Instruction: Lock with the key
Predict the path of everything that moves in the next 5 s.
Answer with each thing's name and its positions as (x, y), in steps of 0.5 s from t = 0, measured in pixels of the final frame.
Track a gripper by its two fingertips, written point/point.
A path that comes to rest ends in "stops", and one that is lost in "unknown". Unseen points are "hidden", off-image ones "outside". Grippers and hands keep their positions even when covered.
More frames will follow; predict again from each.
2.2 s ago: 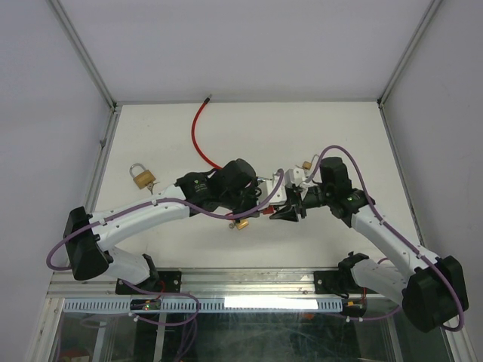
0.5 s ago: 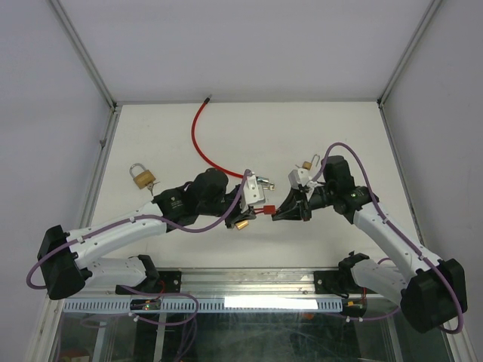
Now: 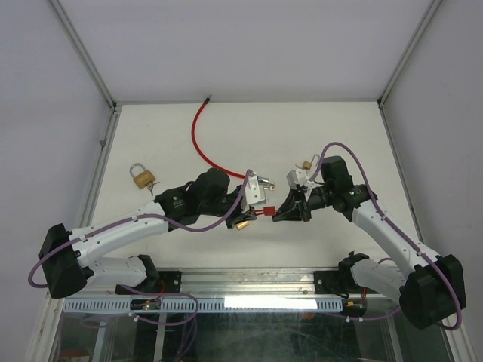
robot's left gripper: (256, 217)/(257, 218) (255, 218)/(255, 220) (254, 217)/(255, 218) (254, 216)/(254, 218) (251, 218)/(251, 219) (251, 216)/(251, 217) (250, 218)/(250, 219) (254, 223)/(254, 224) (252, 217)/(252, 218) (256, 215)/(256, 216) (250, 208)/(251, 210)
robot's right gripper: (272, 218)/(272, 218) (273, 214)/(272, 206) (274, 218)/(272, 211) (274, 218)/(273, 213) (275, 219)/(274, 215) (269, 215)/(269, 210) (270, 216)/(270, 215) (273, 216)/(273, 215) (271, 213)/(271, 212) (273, 206)/(273, 205) (273, 211)/(273, 210)

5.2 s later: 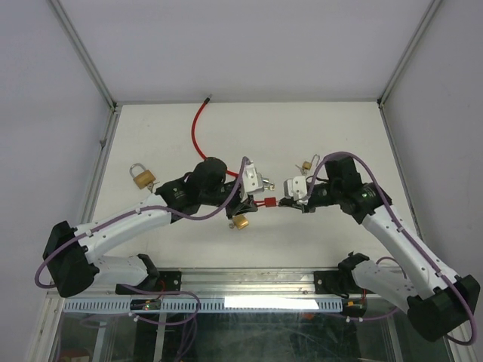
robot's right gripper: (278, 205)/(278, 204) (276, 201)/(276, 201) (282, 195)/(282, 195) (281, 200)/(281, 199) (286, 195)/(286, 195) (287, 201)/(287, 195) (284, 211)/(282, 194) (278, 211)/(277, 204) (277, 213)/(277, 213) (275, 211)/(275, 209) (275, 210)/(275, 208)

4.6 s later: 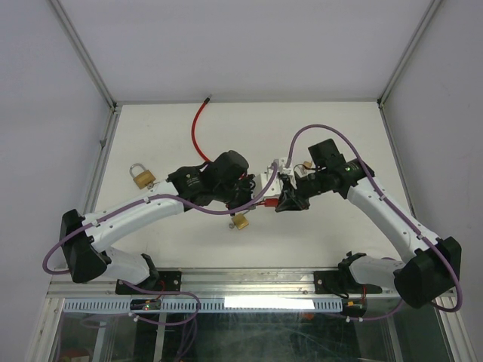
robot's right gripper: (275, 210)/(275, 208) (276, 210)/(275, 209) (278, 209)/(278, 207) (273, 205)/(273, 204) (274, 210)/(274, 209) (278, 201)/(278, 199) (285, 203)/(285, 202) (287, 202)/(287, 202) (290, 211)/(290, 201) (286, 214)/(285, 188) (278, 207)/(278, 204)

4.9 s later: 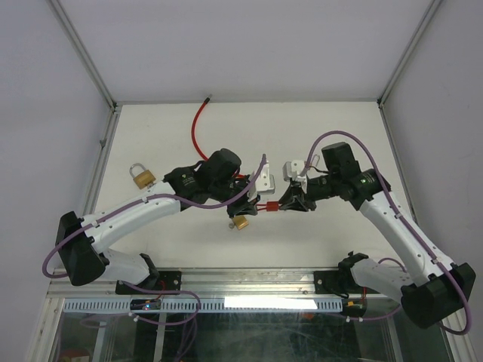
red cable-loop padlock: (255, 207) (255, 208) (255, 206) (254, 208) (252, 210) (252, 209) (251, 209) (250, 210) (252, 215) (247, 208) (244, 207)
small silver keys: (283, 206) hidden hidden hidden (281, 210) (281, 209) (280, 209) (278, 208) (279, 210) (275, 204) (272, 203)
robot's right gripper: (279, 207)/(278, 203) (277, 209)/(277, 204) (277, 208)/(277, 204) (280, 213)/(279, 205) (277, 209)/(277, 206) (276, 208)/(276, 206) (276, 208)/(276, 208) (277, 209)/(277, 209) (275, 206)/(275, 206) (271, 206)/(271, 206) (271, 201)/(271, 201)

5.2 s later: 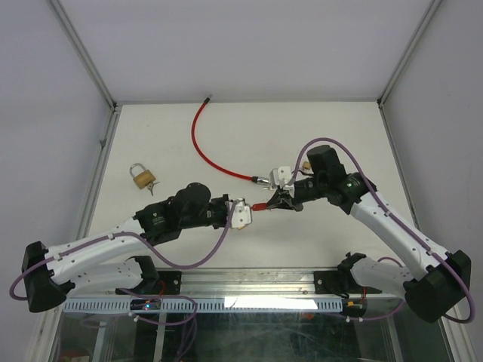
red cable-loop padlock: (244, 210) (249, 201) (249, 214) (247, 213) (248, 212) (250, 211) (249, 211) (248, 213) (250, 203) (254, 204) (250, 201)
small silver keys: (271, 207) (277, 200) (276, 215) (274, 216) (275, 212) (276, 211) hidden hidden hidden hidden (275, 208)
robot's left gripper: (244, 208)/(244, 210) (251, 204)/(251, 205) (245, 207)/(245, 209) (246, 212)/(246, 213) (249, 213)/(249, 215) (250, 212)/(250, 214) (251, 212)/(251, 214) (250, 214)/(250, 216) (250, 203)/(250, 205) (253, 209)/(253, 211) (248, 199)/(248, 201)
robot's right gripper: (267, 205)/(267, 205) (274, 197)/(274, 197) (278, 202)/(278, 202) (283, 213)/(283, 191) (273, 218)/(271, 205) (270, 218)/(269, 210) (269, 215)/(269, 215) (269, 220)/(269, 219) (269, 210)/(269, 210) (275, 210)/(275, 210) (279, 211)/(279, 211)

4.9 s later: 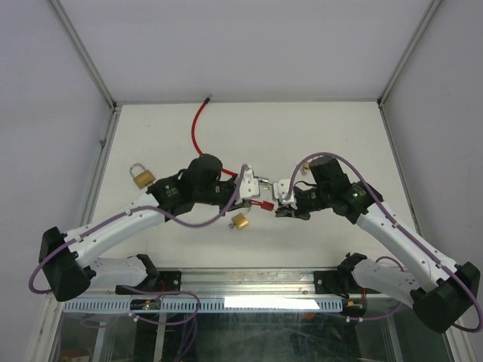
red cable-loop padlock: (252, 201) (242, 199) (269, 187) (304, 186) (328, 196) stops
small silver keys: (277, 210) (267, 197) (290, 180) (322, 182) (343, 198) stops
robot's left gripper: (251, 203)/(251, 205) (241, 201)/(241, 203) (266, 202)/(267, 202) (304, 186)/(305, 186) (327, 190)/(335, 192) (293, 155)/(312, 169) (291, 148)/(306, 156) (300, 151)/(316, 161) (303, 160)/(316, 168) (304, 161)/(312, 166) (299, 165)/(304, 168)
robot's right gripper: (276, 214)/(276, 213) (289, 201)/(289, 201) (305, 190)/(305, 190) (336, 192)/(336, 192) (340, 194)/(347, 190) (340, 171)/(349, 163) (329, 161)/(340, 156) (335, 162)/(347, 158) stops

